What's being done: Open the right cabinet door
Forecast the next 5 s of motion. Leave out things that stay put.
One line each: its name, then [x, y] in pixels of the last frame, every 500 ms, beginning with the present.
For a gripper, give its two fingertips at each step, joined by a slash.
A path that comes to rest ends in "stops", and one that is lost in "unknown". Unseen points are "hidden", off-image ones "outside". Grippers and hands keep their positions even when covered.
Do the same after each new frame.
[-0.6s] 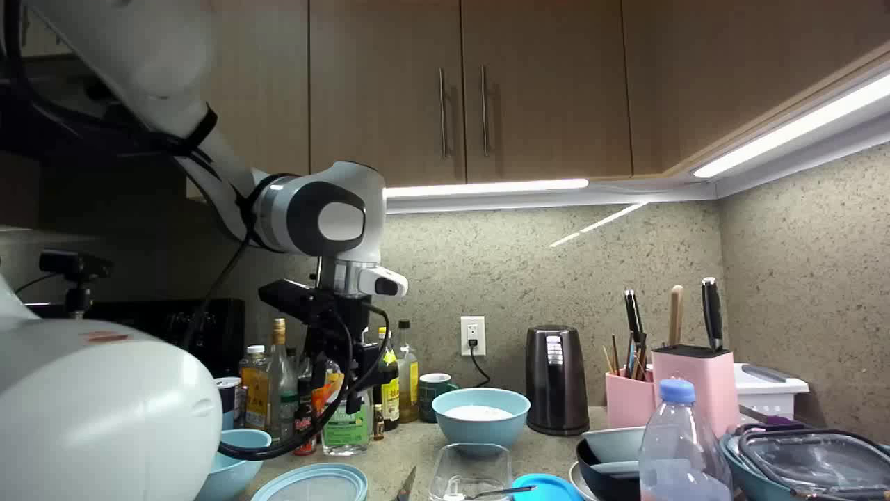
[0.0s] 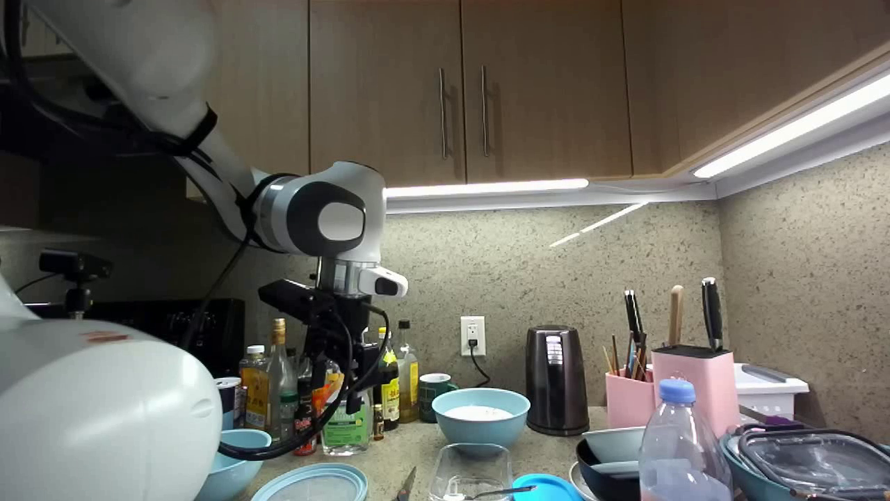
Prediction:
gripper: [351, 413]/[318, 391] [381, 344]/[350, 325] [386, 294]/[355, 278] [406, 233]/[375, 221] [416, 198]/[385, 188] [429, 159]/[394, 160] [436, 136]/[401, 139] [444, 116]/[407, 122] [460, 103]/[423, 109] [470, 104]/[433, 110] [480, 105]/[445, 111]

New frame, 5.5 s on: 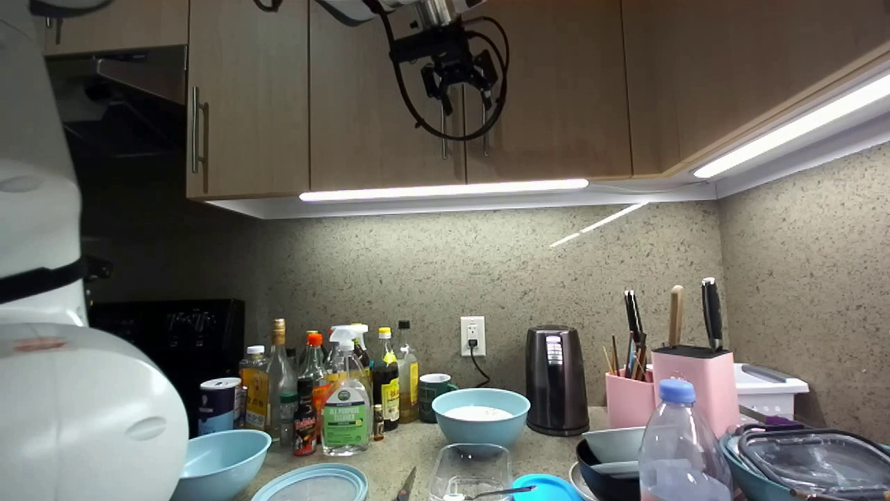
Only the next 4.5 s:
wooden cabinet door with metal handle: [545, 89] [545, 89] [545, 89] [545, 89] [545, 89] [545, 89] [548, 88] [553, 86] [559, 84] [564, 82]
gripper: [487, 108]/[451, 113] [499, 119]/[462, 124] [501, 122]/[465, 127] [496, 123]/[470, 126] [490, 123]/[481, 124] [491, 122]/[484, 122] [496, 110]/[490, 111] [499, 105]/[492, 106] [504, 100]/[497, 101] [538, 69]/[530, 71]

